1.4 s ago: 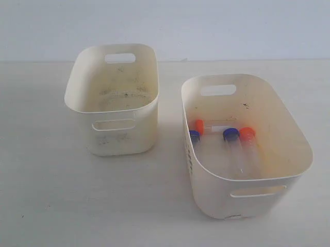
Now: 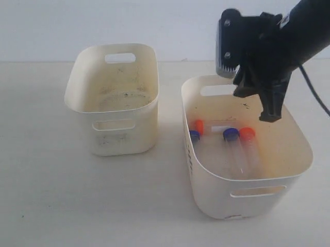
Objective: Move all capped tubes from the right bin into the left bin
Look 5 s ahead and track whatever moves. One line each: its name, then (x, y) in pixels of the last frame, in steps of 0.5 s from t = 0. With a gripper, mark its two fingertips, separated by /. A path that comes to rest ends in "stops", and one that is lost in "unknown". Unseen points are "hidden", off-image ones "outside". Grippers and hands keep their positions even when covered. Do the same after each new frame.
orange-capped tube with white label: (216, 127) (216, 127) (216, 127) (216, 127) hidden hidden hidden (218, 112) (221, 70) (176, 77) (131, 84)
cream bin with checkered print: (244, 147) (244, 147) (244, 147) (244, 147) (244, 147) (244, 140) (244, 138) (245, 144) (246, 147) stops
robot's right gripper: (236, 95)/(236, 84) (226, 118)/(224, 108) (221, 134)/(216, 114) (219, 136)/(214, 116) (218, 135)/(214, 115) (215, 138)/(212, 118) (213, 133)/(211, 120) (214, 118)/(213, 104) (220, 66)/(224, 48) (122, 22)/(138, 14) (96, 60)/(116, 55)

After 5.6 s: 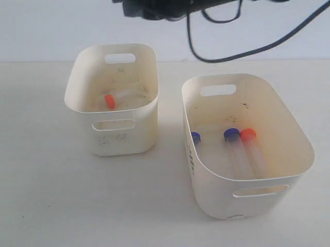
blue-capped clear tube: (237, 152) (237, 152) (237, 152) (237, 152) (237, 152) (237, 152) (237, 152) (237, 152) (238, 152) (237, 154) (229, 137)
robot's right gripper: (123, 5)/(135, 5) (231, 70)/(243, 66) (216, 93)/(228, 93) (222, 118)/(235, 118) (224, 139)/(236, 139) (222, 145)/(234, 145) (221, 145)/(240, 143) (220, 152)/(242, 150) (225, 148)/(247, 146) (227, 163)/(245, 160) (218, 150)/(235, 149)

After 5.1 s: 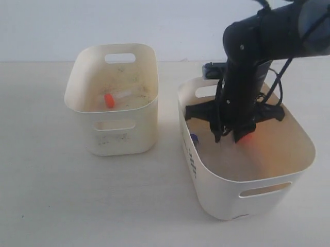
blue-capped clear tube: (227, 133) (225, 82) (171, 89) (125, 99) (118, 119) (114, 123) stops
robot's right gripper: (216, 137)/(233, 137) (210, 78)/(229, 80) (117, 32)/(136, 37) (109, 70)/(137, 74) (122, 29)/(153, 29) (224, 62)/(245, 54) (209, 105)/(229, 100) (227, 125)/(246, 118) (235, 121)/(255, 115) (238, 132)/(258, 127) (231, 137)/(250, 133)

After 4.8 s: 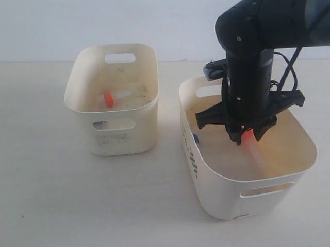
cream bin with checkered print: (246, 147) (246, 147) (246, 147) (246, 147) (246, 147) (246, 147) (246, 147) (247, 147) (250, 146) (254, 144) (256, 144)
robot's right gripper: (236, 140)/(256, 136) (227, 134)/(246, 131) (226, 130)/(245, 127) (224, 132)/(243, 129) (214, 139)/(253, 131) (214, 140)/(255, 132) (217, 147)/(257, 137) (219, 162)/(258, 152) (222, 164)/(260, 153) (241, 162)/(265, 152) (254, 158)/(263, 154)

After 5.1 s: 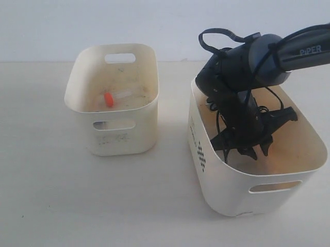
orange-capped clear tube: (260, 149) (259, 149) (259, 149) (258, 149) (258, 149) (260, 149) (261, 149) (264, 151) (265, 151) (257, 135) (219, 96)
robot's right gripper: (254, 158)/(263, 154) (252, 156)/(261, 153) (250, 147)/(259, 144) (241, 150)/(268, 141) (240, 148)/(270, 137) (243, 160)/(271, 149) (245, 163)/(273, 151) (256, 162)/(270, 155) (256, 162)/(270, 155) (248, 143)/(264, 138) (246, 107)/(264, 103)

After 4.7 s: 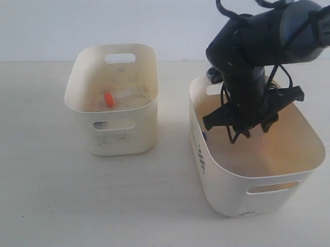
orange-capped clear tube: (255, 125) (200, 81) (145, 38) (129, 71) (126, 112) (122, 115) (114, 116) (111, 116) stops
robot's right gripper: (248, 133)/(264, 128) (232, 91)/(250, 89) (131, 36)/(149, 41) (105, 66)/(141, 72) (146, 34)/(147, 34) (207, 76)/(207, 76) (221, 113)/(222, 113) (208, 123)/(209, 123) (213, 128)/(213, 128) (220, 136)/(221, 136) (214, 141)/(223, 142)

